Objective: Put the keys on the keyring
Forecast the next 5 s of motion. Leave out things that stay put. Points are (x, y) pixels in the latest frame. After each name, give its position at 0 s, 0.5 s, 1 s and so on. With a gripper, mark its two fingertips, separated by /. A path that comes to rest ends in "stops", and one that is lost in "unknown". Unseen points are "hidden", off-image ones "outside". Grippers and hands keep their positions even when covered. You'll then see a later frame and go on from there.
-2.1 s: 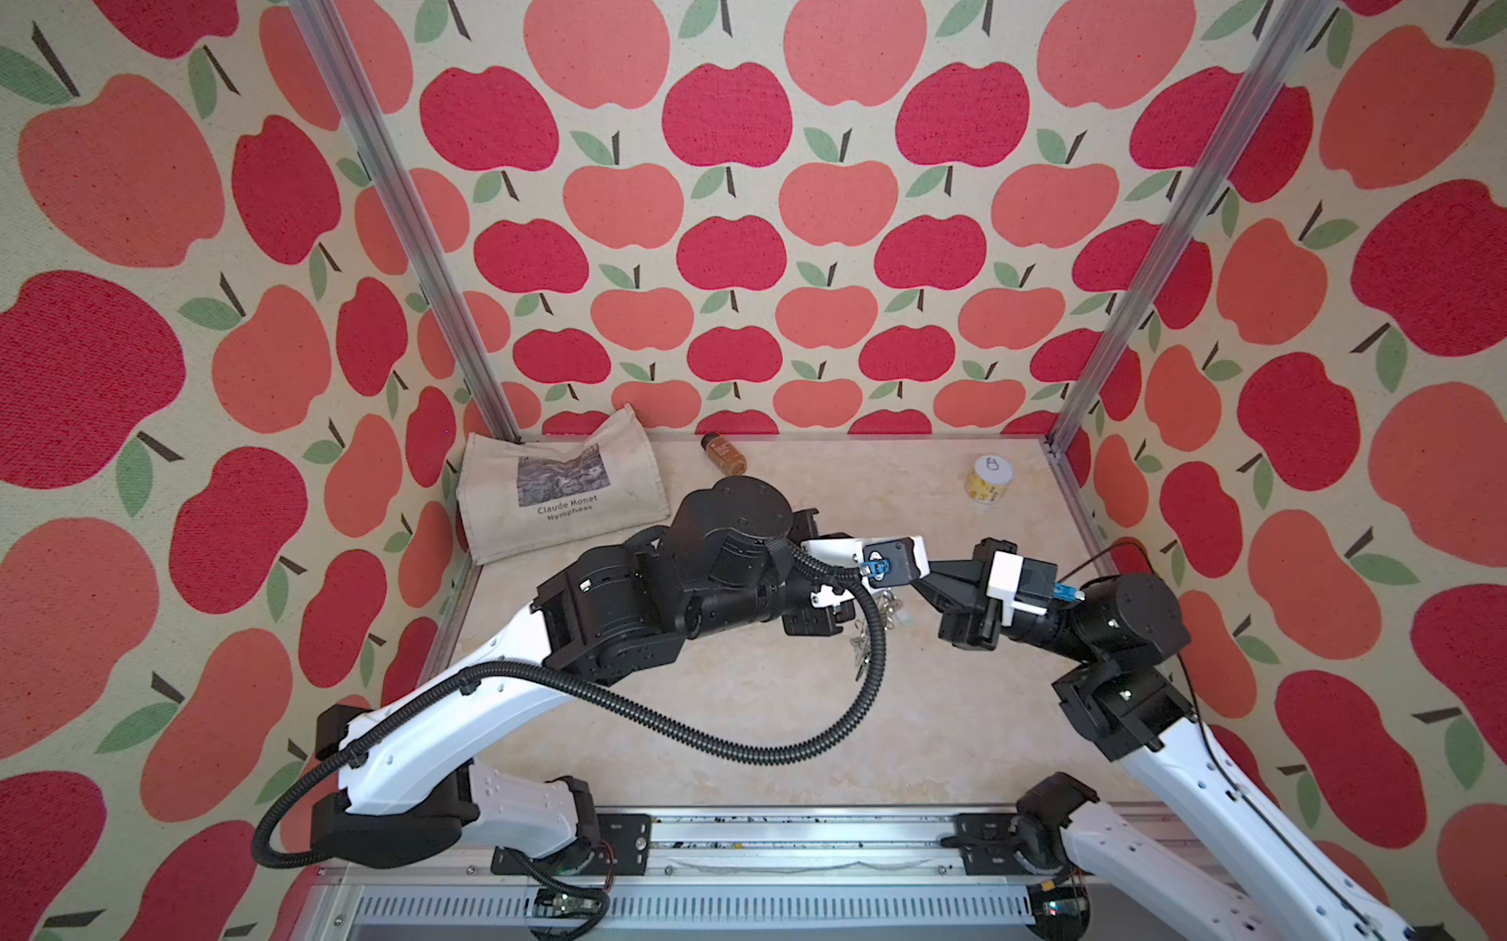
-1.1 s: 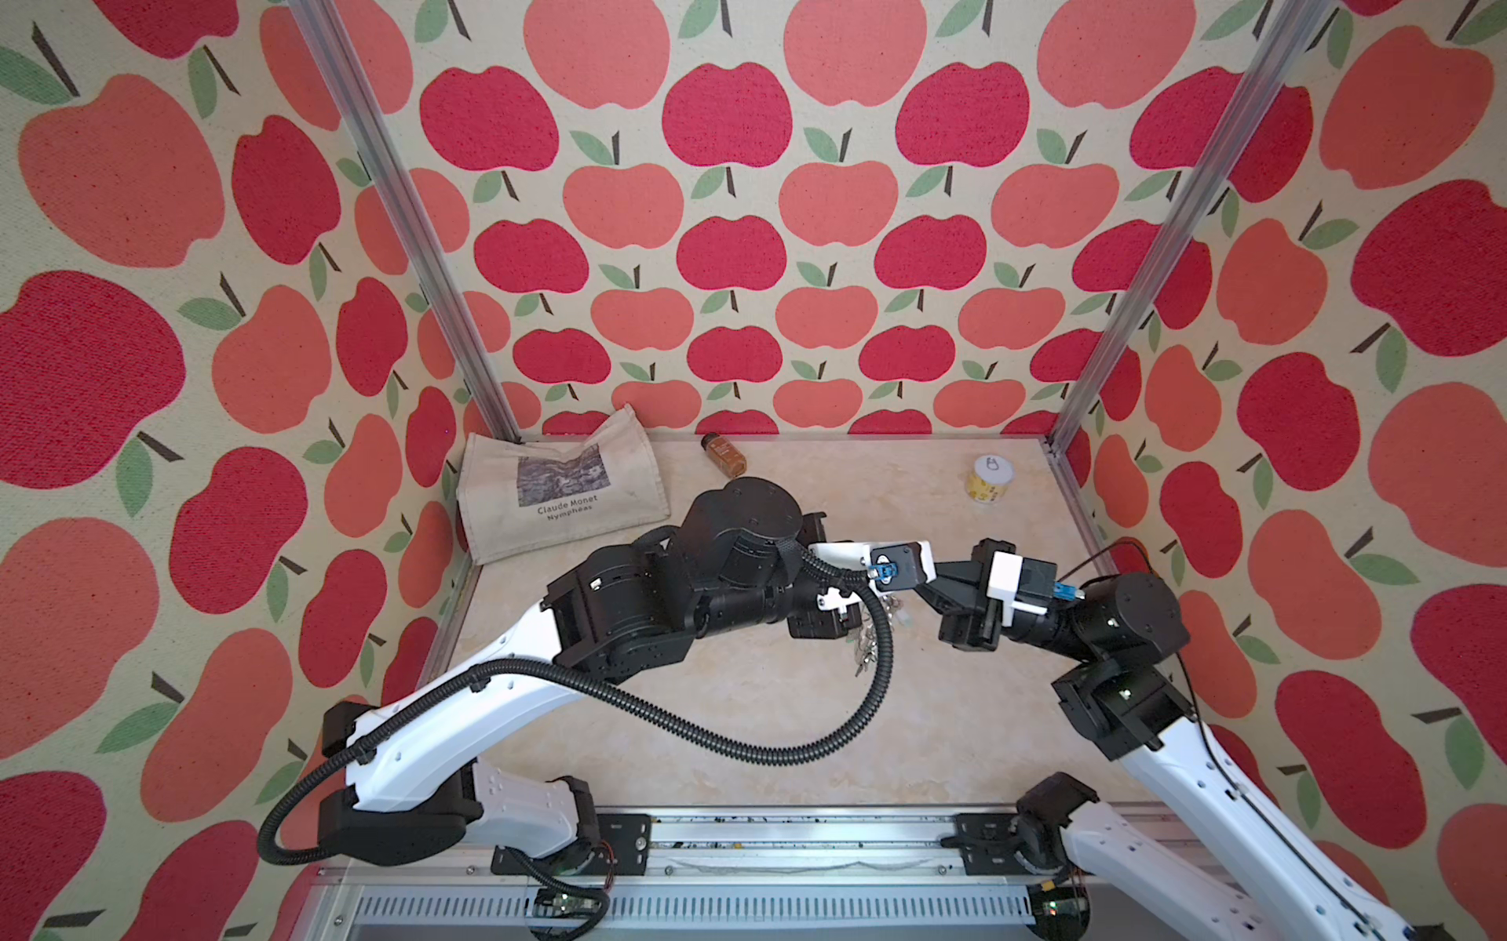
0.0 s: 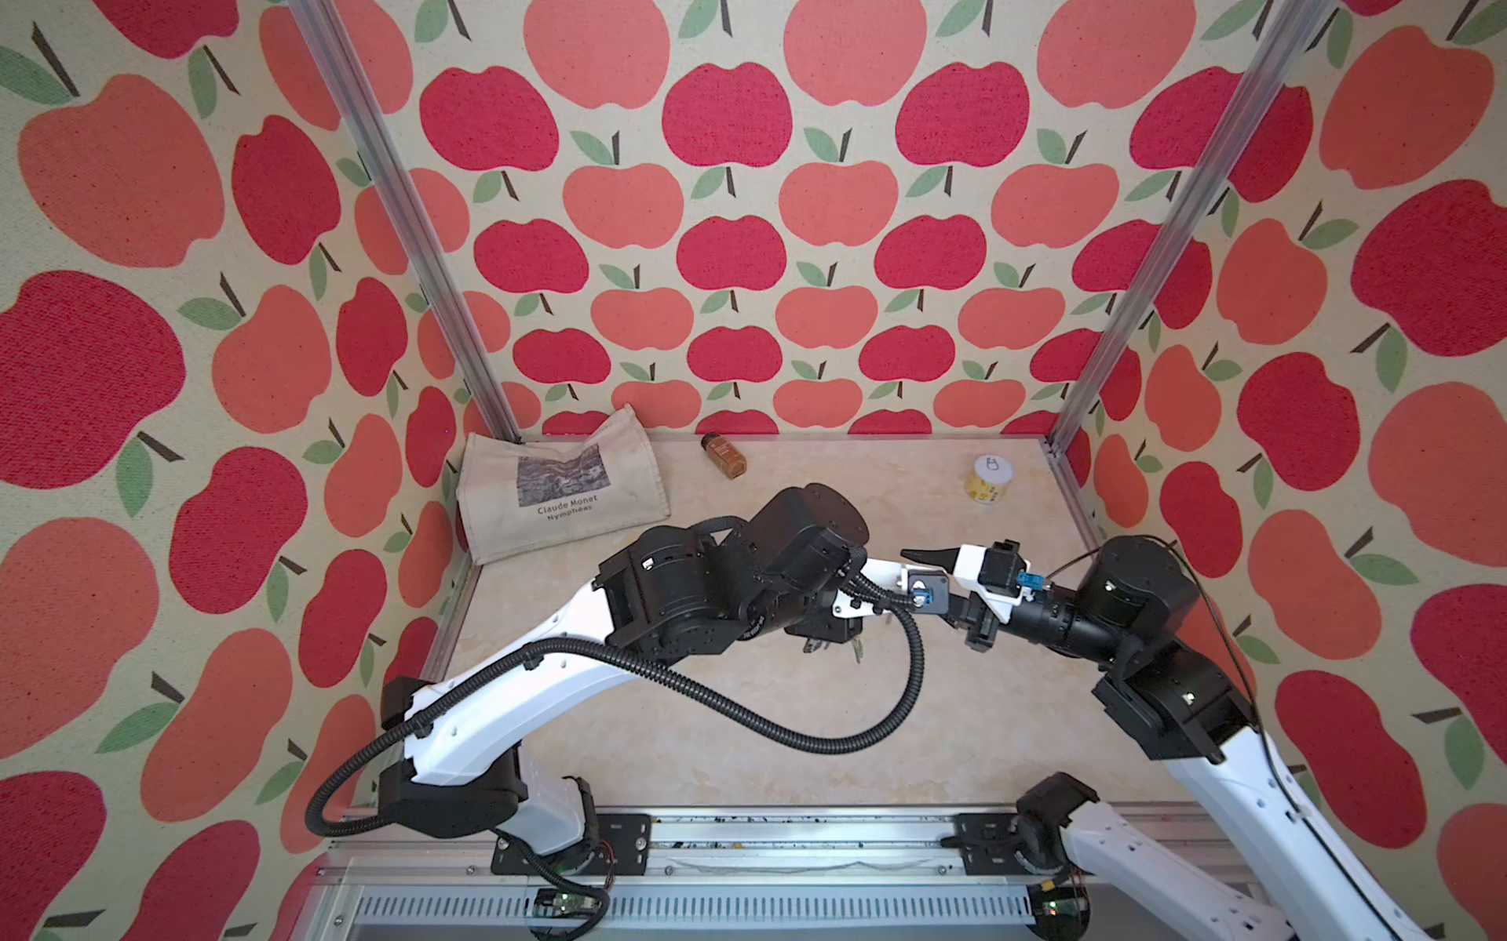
metal keyring holder with rings: (843, 616) (845, 619) (850, 623) (860, 625) (867, 624) (874, 617) stops
key with green tag: (817, 647) (831, 652) (843, 661) (855, 657) (859, 656) (859, 650) (859, 644) (855, 642) (855, 642) (858, 653) (861, 658)
robot's right gripper: (894, 579)/(903, 554) (882, 574)/(887, 557) (877, 573)/(879, 564) (874, 578)/(876, 567) (878, 576)/(878, 574) (893, 571)/(894, 570) stops

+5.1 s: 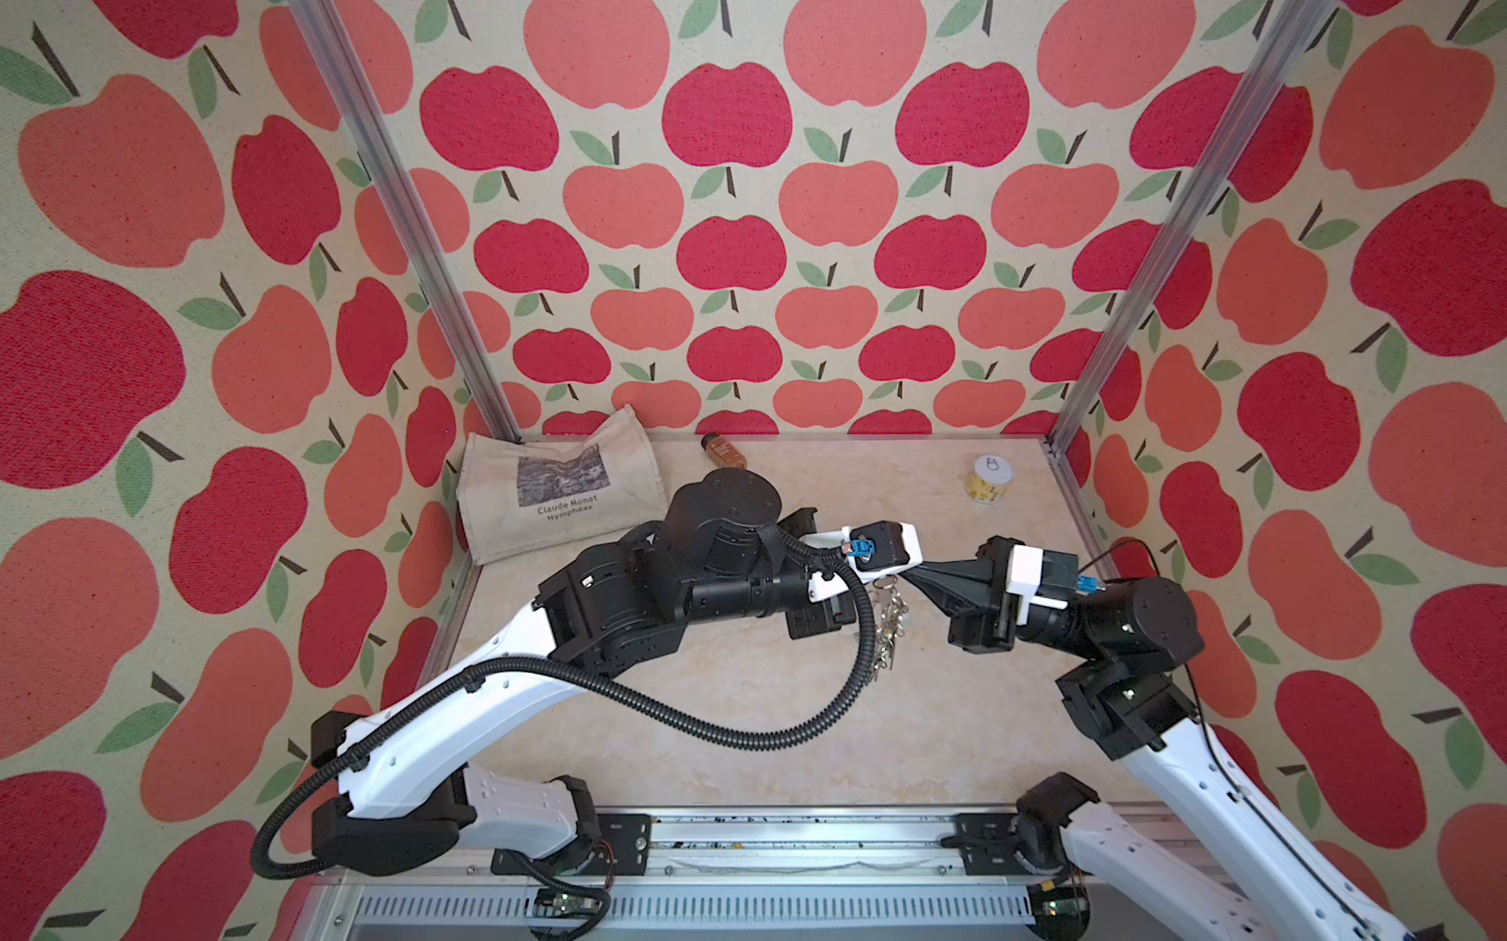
metal keyring holder with rings: (878, 619) (855, 622) (819, 627) (817, 624) (812, 627) (814, 618) (810, 614) (805, 619) (800, 621) (795, 618) (784, 615)
key with green tag: (862, 659) (843, 659) (814, 659) hidden hidden (779, 648) stops
robot's left gripper: (891, 564)/(892, 568) (886, 563)/(887, 564) (854, 575)/(854, 576) (820, 573)/(820, 575) (795, 583)/(796, 584) (788, 578)/(788, 579) stops
robot's right gripper: (900, 567)/(900, 566) (895, 584)/(902, 550) (890, 603)/(922, 543) (886, 585)/(930, 558) (894, 603)/(941, 603) (881, 607)/(922, 612) (848, 608)/(885, 608) (852, 592)/(881, 586) (853, 598)/(867, 591) (857, 605)/(868, 598) (861, 609)/(865, 606)

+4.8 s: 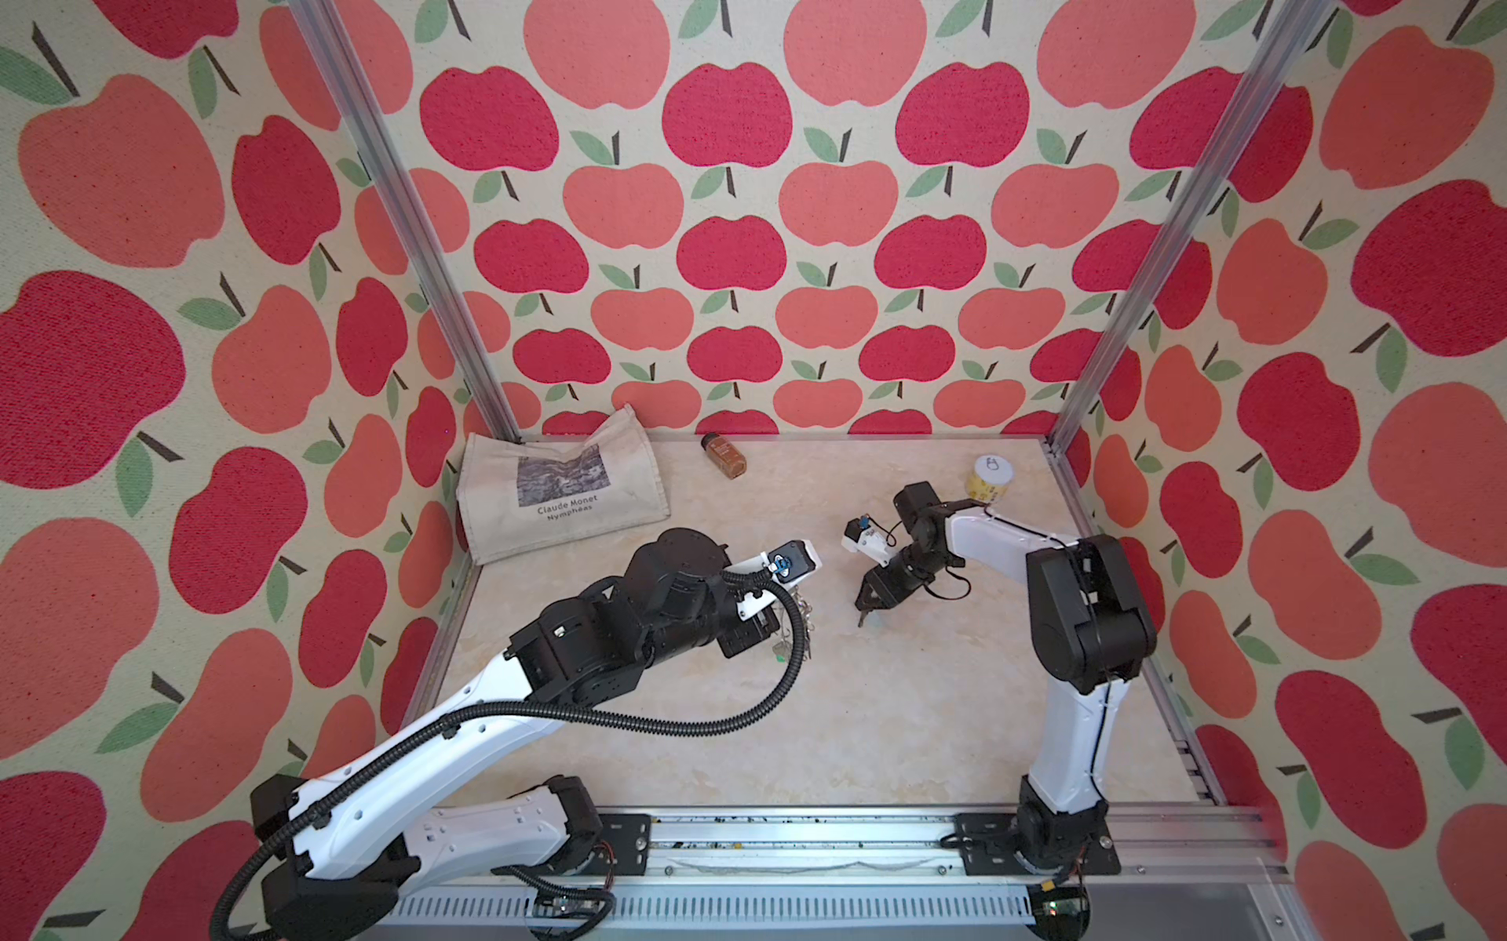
metal keyring holder with rings: (789, 616) (779, 614) (782, 616) (779, 615) (778, 616) (784, 619) (809, 623) (834, 626) (853, 618) (857, 601) (867, 620)
key with green tag: (782, 649) (772, 642) hidden hidden hidden hidden hidden (838, 659) (862, 676) hidden (876, 687)
small silver key: (862, 616) (864, 621) (867, 619) (867, 619) (868, 619) (871, 615) (873, 597) (874, 579) (889, 587) stops
robot's left gripper: (787, 577)/(787, 578) (783, 575)/(783, 577) (783, 578)/(783, 579) (781, 578)/(782, 579) (780, 577)/(781, 578) (780, 577)/(781, 578) (801, 572)/(802, 573) (826, 563)/(826, 565) (844, 572)/(844, 574) (852, 567)/(852, 569) (854, 586)/(854, 587)
robot's right gripper: (858, 607)/(866, 601) (862, 615)/(874, 605) (869, 603)/(882, 590) (868, 611)/(878, 599) (872, 611)/(876, 606) (871, 591)/(872, 590) (862, 568)/(862, 567) (879, 571)/(879, 570) (897, 581)/(897, 580) stops

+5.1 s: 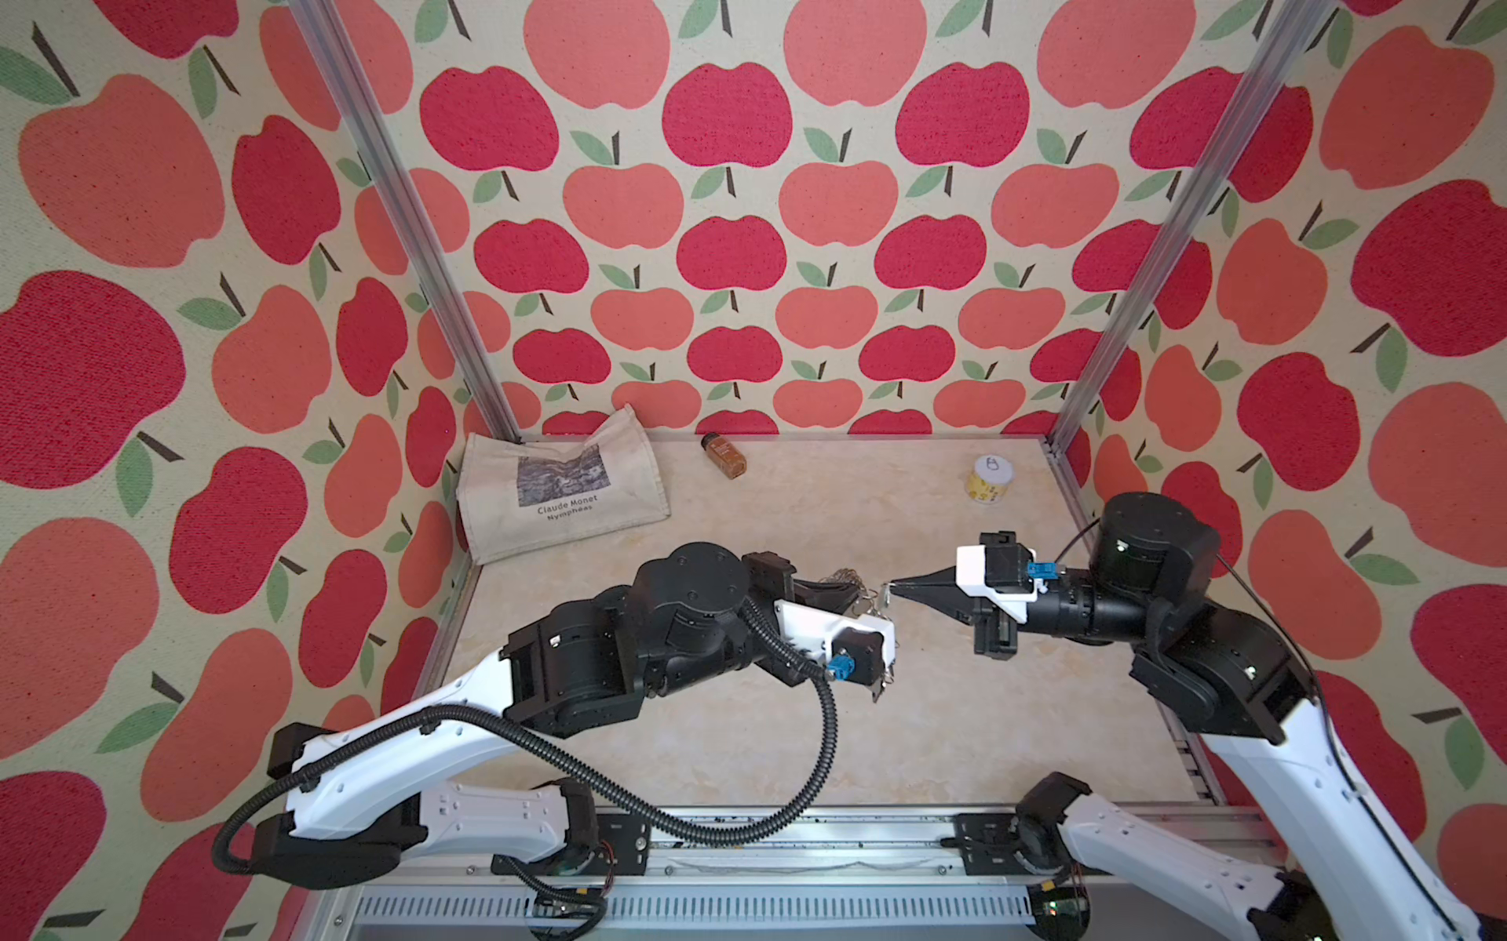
key with green tag: (876, 687) (874, 687) (867, 686) (862, 686) (859, 689) (851, 688) stops

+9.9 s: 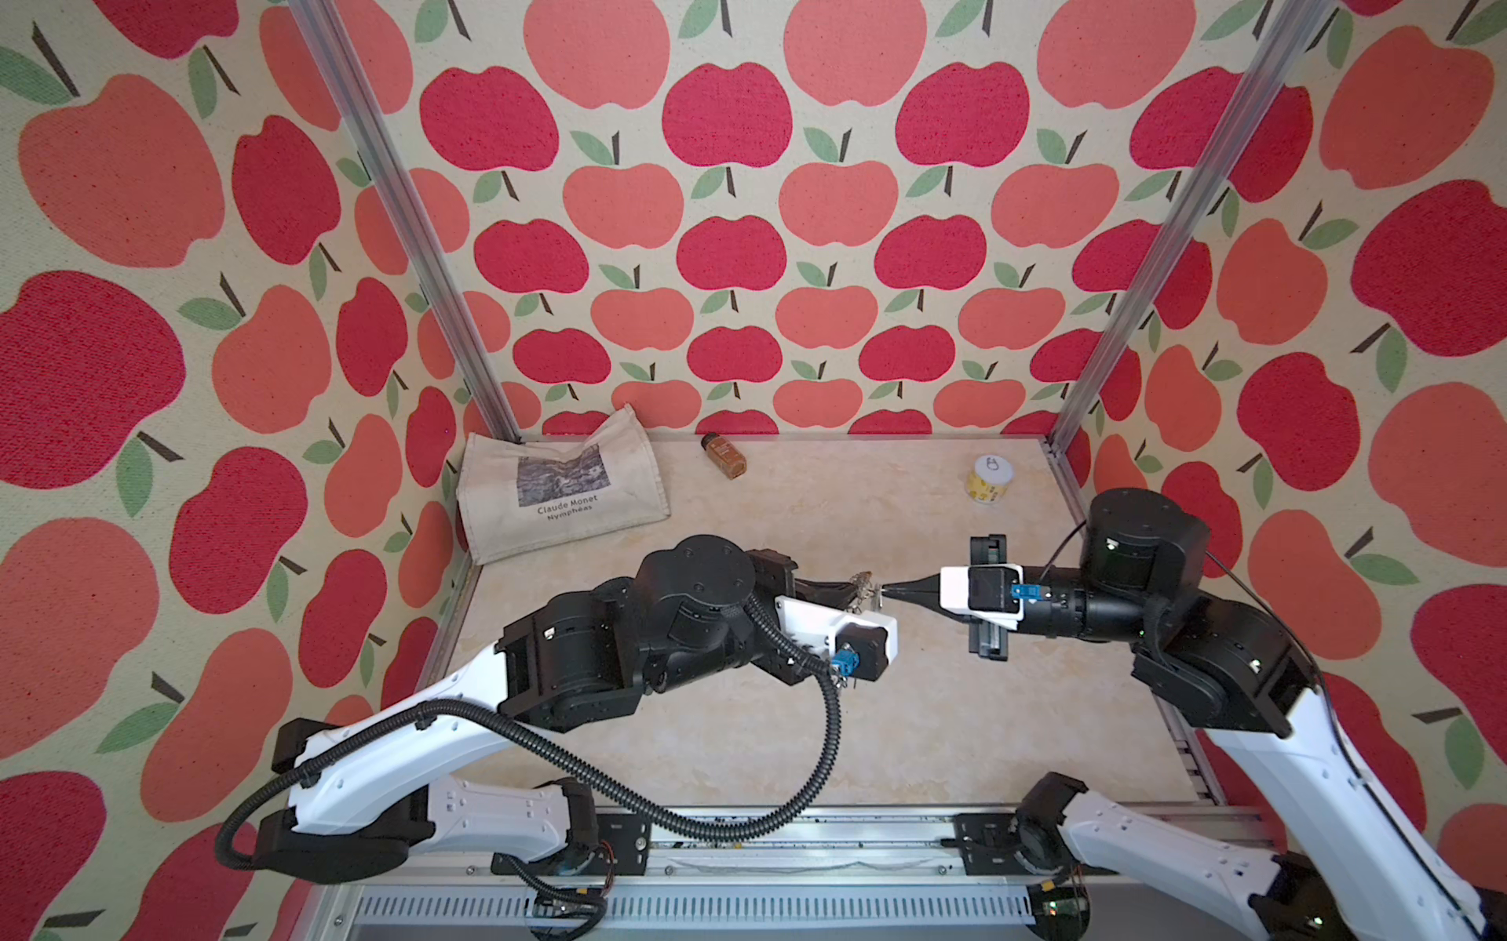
metal keyring holder with rings: (859, 623) (859, 623) (859, 623) (858, 623) (857, 623) (859, 623) (859, 623) (859, 623) (851, 626) (832, 642) (860, 628)
key with green tag: (843, 685) (843, 685) (843, 685) (843, 685) (843, 686) (846, 687) (848, 687) (847, 686) (837, 689) (812, 718) hidden
small silver key: (878, 595) (881, 595) (880, 595) (879, 597) (877, 598) (876, 598) (876, 598) (876, 598) (875, 602) (886, 624) (900, 640)
robot's left gripper: (854, 588)/(854, 590) (853, 588)/(853, 589) (853, 587)/(853, 588) (851, 589)/(851, 590) (851, 589)/(851, 590) (853, 587)/(853, 589) (853, 588)/(853, 590) (852, 588)/(852, 589) (852, 586)/(852, 588) (836, 613)/(836, 614) (860, 604)/(859, 605)
robot's right gripper: (885, 591)/(885, 590) (888, 592)/(888, 591) (888, 594)/(888, 592) (885, 593)/(885, 592) (885, 596)/(885, 595) (885, 598)/(885, 596) (885, 597)/(885, 596) (884, 596)/(884, 594) (884, 594)/(884, 593) (889, 624)/(889, 623) (904, 635)/(904, 634)

